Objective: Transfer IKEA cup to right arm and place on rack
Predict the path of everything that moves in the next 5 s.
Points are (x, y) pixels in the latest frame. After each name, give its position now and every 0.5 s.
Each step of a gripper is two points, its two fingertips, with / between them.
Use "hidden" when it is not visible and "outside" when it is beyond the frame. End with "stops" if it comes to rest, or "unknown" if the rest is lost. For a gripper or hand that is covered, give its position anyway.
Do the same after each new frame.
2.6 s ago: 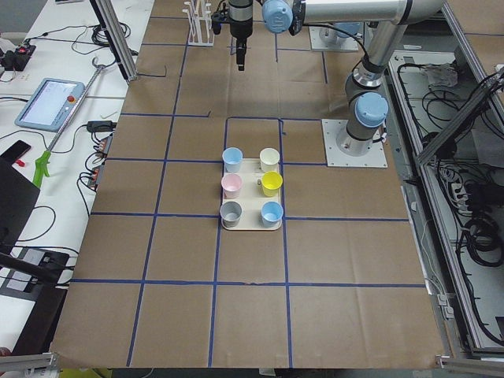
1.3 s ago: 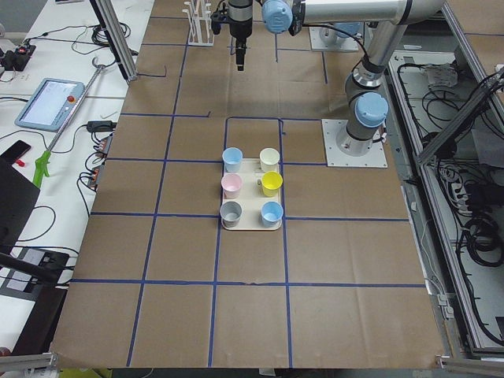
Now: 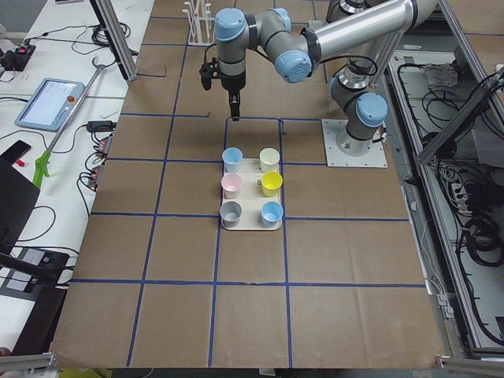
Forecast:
light blue cup: (232, 160) (232, 160) (232, 160) (232, 160) (232, 160) (232, 161) (232, 148) (232, 136) (222, 113) (208, 84) (194, 56)
robot's left gripper: (236, 119)/(235, 100) (234, 137)/(233, 118) (235, 151)/(234, 133) (233, 157)/(232, 139) (234, 160)/(234, 142) (235, 159)/(234, 146) (233, 152)/(233, 151) (233, 134)/(233, 133) (229, 108)/(229, 107) (210, 86)/(211, 85) (197, 45)/(197, 45)
robot's right gripper: outside outside outside outside outside outside outside outside outside/(238, 6) stops

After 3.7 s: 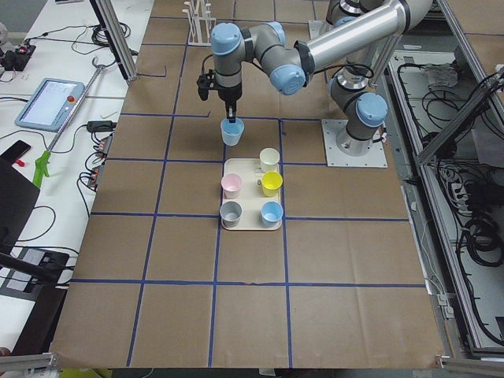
light blue cup: (232, 132) (217, 103) (203, 75) (190, 48) (200, 42) (209, 36) (217, 31) stops
robot's left gripper: (233, 124)/(233, 123) (225, 104)/(225, 104) (204, 69)/(205, 68) (195, 40)/(195, 40) (206, 40)/(206, 39) (223, 33)/(224, 32) (227, 29)/(228, 29) stops
robot's right gripper: outside outside/(240, 8) outside/(242, 12) outside/(239, 10) (227, 8)/(238, 21) (222, 12)/(235, 25) (220, 12)/(232, 26) (216, 16)/(228, 30) (212, 18)/(225, 31) (211, 22)/(224, 35) (211, 24)/(224, 37)

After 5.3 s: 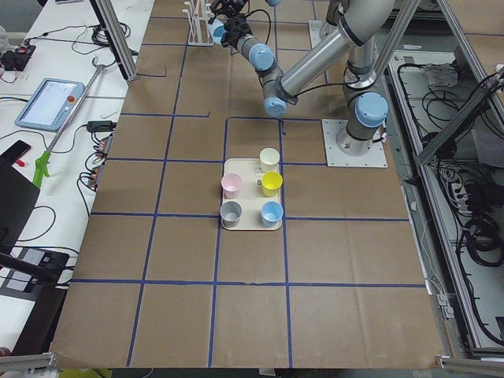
light blue cup: (217, 31) (218, 32) (218, 32) (218, 30) (209, 18) (202, 10) hidden hidden hidden hidden hidden
robot's left gripper: (227, 29)/(228, 29) (227, 29)/(228, 29) (226, 29)/(227, 28) (219, 35)/(232, 24) (216, 46)/(232, 32) (207, 53)/(219, 35) (197, 73)/(202, 53) (211, 66)/(212, 48) (232, 59)/(231, 43) (232, 60)/(234, 44) (232, 70)/(235, 54)
robot's right gripper: (211, 25)/(224, 37) (212, 28)/(222, 37) (212, 28)/(222, 37) (211, 27)/(221, 37) (202, 14)/(209, 23) outside/(197, 2) outside outside outside outside (181, 4)/outside

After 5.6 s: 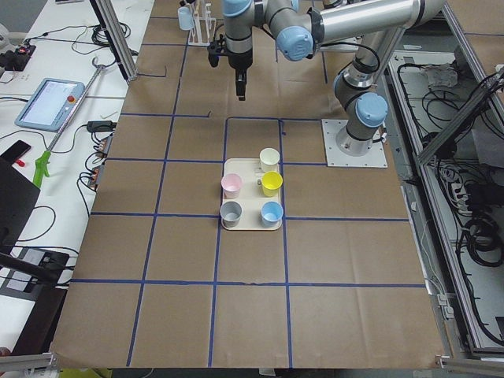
cream cup: (269, 161) (269, 161) (269, 161) (269, 161) (268, 162) (267, 163) (257, 153) (234, 128) (211, 103) (185, 73) (181, 54)
robot's left gripper: (247, 110)/(248, 91) (263, 135)/(263, 115) (266, 148)/(265, 129) (267, 157)/(266, 139) (269, 162)/(269, 145) (269, 159)/(269, 151) (262, 152)/(262, 151) (247, 124)/(248, 123) (218, 98)/(218, 97) (185, 62)/(185, 61) (186, 45)/(186, 45)
robot's right gripper: (182, 3)/outside outside outside outside outside outside outside/(205, 6) outside/(210, 13) stops

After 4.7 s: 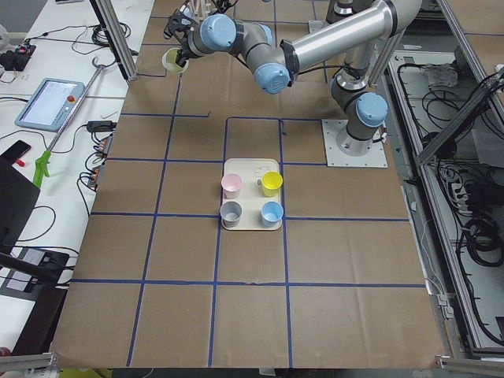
cream cup: (175, 61) (185, 50) (196, 38) (204, 37) (209, 36) stops
robot's left gripper: (181, 52)/(181, 51) (193, 43)/(194, 43) (205, 36)/(205, 36) (217, 35)/(217, 35) (221, 34)/(221, 34) stops
robot's right gripper: outside/(210, 16) (200, 0)/(211, 17) (202, 3)/(213, 20) (202, 6)/(213, 23) (204, 15)/(215, 31) (203, 18)/(215, 34) (203, 20)/(215, 36) (202, 21)/(214, 37) (200, 25)/(213, 41) stops

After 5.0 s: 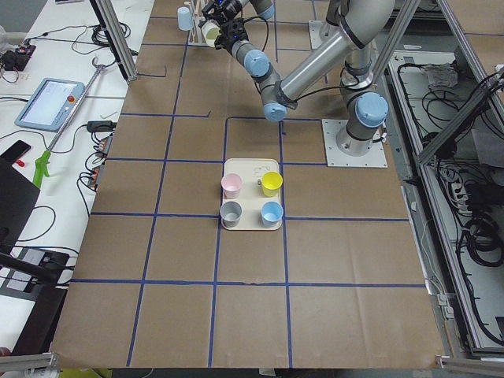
cream cup: (212, 34) (213, 35) (213, 34) (213, 34) (209, 29) (200, 13) hidden hidden hidden hidden hidden
robot's left gripper: (221, 32)/(222, 32) (221, 32)/(222, 32) (217, 34)/(226, 30) (210, 40)/(228, 31) (200, 52)/(218, 41) (175, 76)/(188, 61) (179, 84)/(184, 67) (216, 73)/(218, 57) (235, 67)/(236, 51) stops
robot's right gripper: (201, 28)/(213, 43) (202, 31)/(211, 42) (202, 31)/(211, 42) (202, 31)/(211, 42) (198, 28)/(207, 39) (188, 7)/(195, 17) outside outside outside outside outside

